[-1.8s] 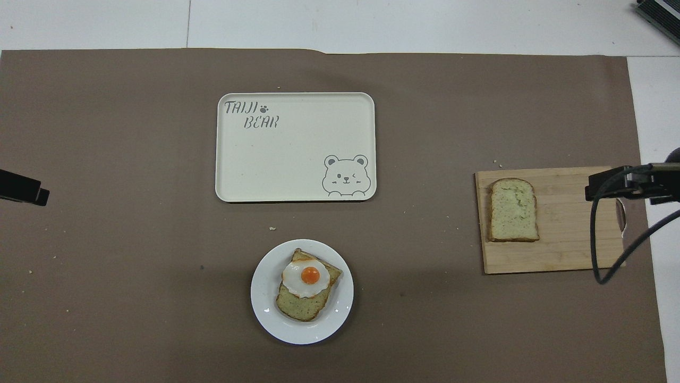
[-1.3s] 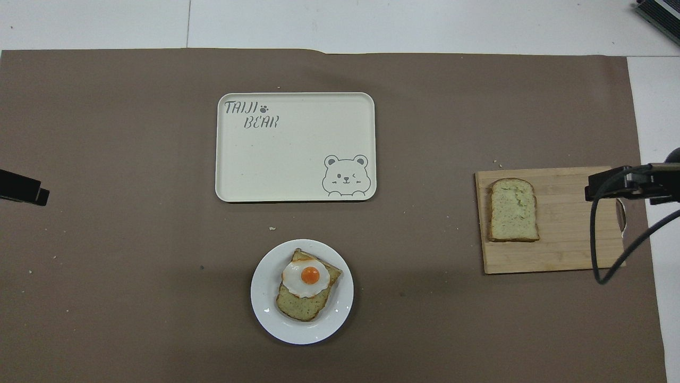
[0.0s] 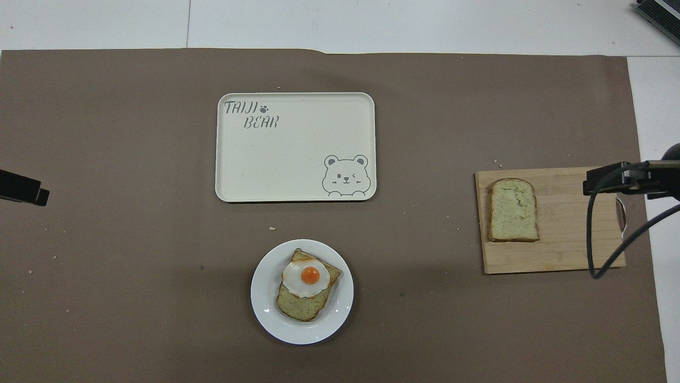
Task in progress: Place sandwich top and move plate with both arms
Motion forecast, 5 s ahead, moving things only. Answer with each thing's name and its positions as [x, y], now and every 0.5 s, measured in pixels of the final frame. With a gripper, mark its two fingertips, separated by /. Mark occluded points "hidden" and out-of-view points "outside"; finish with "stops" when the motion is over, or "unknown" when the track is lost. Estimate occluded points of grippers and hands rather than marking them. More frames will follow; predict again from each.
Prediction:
robot's right gripper: [649, 191]/[588, 188] [650, 191]/[588, 188] [650, 191]/[588, 188] [650, 191]/[588, 188] [650, 191]/[588, 187] [623, 184]/[568, 183] [586, 195]/[542, 194] [553, 207]/[516, 204] [555, 213]/[521, 210] [536, 215]/[523, 213] [535, 208]/[532, 208]

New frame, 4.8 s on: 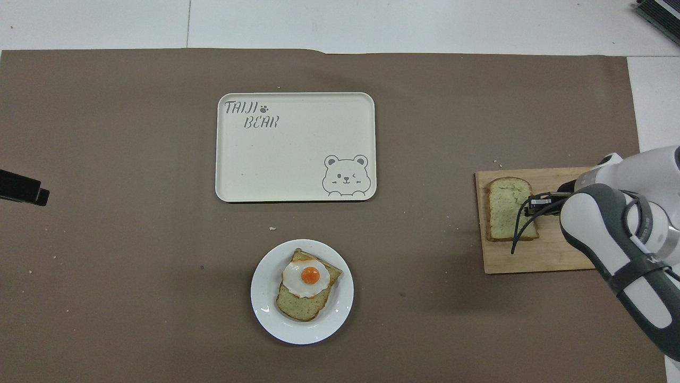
plain bread slice: [510, 209] [511, 202] [457, 209] [370, 224] [292, 264] [296, 276] [302, 272] stops
robot's left gripper: [34, 202]/outside [34, 202]/outside [34, 202]/outside [34, 202]/outside [34, 202]/outside [34, 202]/outside [34, 202]/outside [35, 202]/outside [37, 204]/outside [61, 210]/[5, 203] [145, 221]/[107, 218]
robot's right gripper: [533, 212]/[528, 212] [536, 201]/[533, 202] [494, 202]/[491, 202] [390, 223]/[387, 224] [310, 270]/[306, 270] [319, 277]/[316, 277] [345, 254]/[320, 254] [423, 202]/[379, 202] [517, 181]/[462, 177] [635, 186]/[571, 171] outside/[640, 180]

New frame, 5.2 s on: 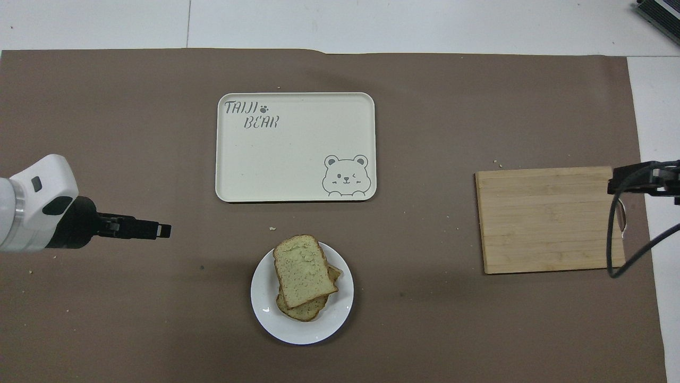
plain bread slice: [304, 271] [304, 271] [304, 271] [304, 271] [304, 271] [306, 272] [311, 271] [304, 250] [291, 197] [288, 147] [296, 126]
round white plate: [302, 292] [302, 292] [302, 292] [302, 292] [302, 292] [303, 292] [307, 291] [299, 272] [291, 220] [291, 170] [299, 148]
toast with fried egg: [307, 285] [307, 285] [307, 285] [307, 285] [307, 285] [309, 285] [312, 284] [303, 265] [296, 212] [296, 162] [302, 141]
robot's left gripper: [163, 233]/[129, 229] [203, 257]/[175, 251] [225, 273]/[203, 266] [263, 286]/[241, 280] [267, 292]/[248, 286] [272, 294]/[260, 291] [269, 294]/[266, 293] [255, 272]/[254, 272] [245, 224]/[245, 224] [245, 178]/[245, 179] [259, 158]/[259, 159]
robot's right gripper: [677, 196]/[613, 186] [648, 196]/[587, 186] stops

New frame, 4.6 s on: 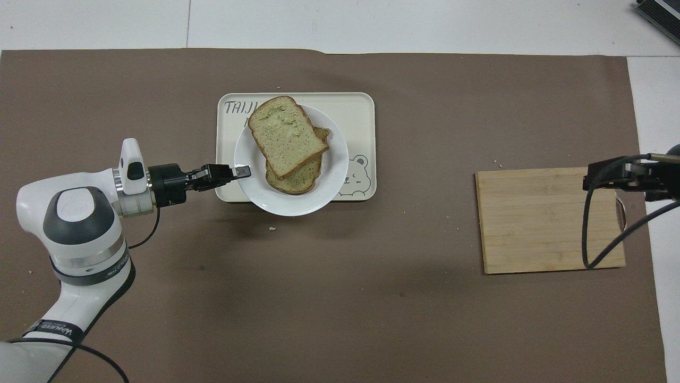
plain bread slice: [287, 137] [298, 124] [298, 120] stops
round white plate: [291, 160] [300, 145] stops
toast with fried egg: [295, 152] [304, 139] stops
robot's left gripper: [246, 172]/[245, 173] [262, 155]/[261, 156] [261, 150]/[260, 150] [258, 153]/[253, 156] [229, 150]/[208, 154] [152, 157]/[116, 150] [55, 176]/[3, 158] [13, 210]/outside [11, 212]/outside [13, 203]/outside [12, 203]/outside

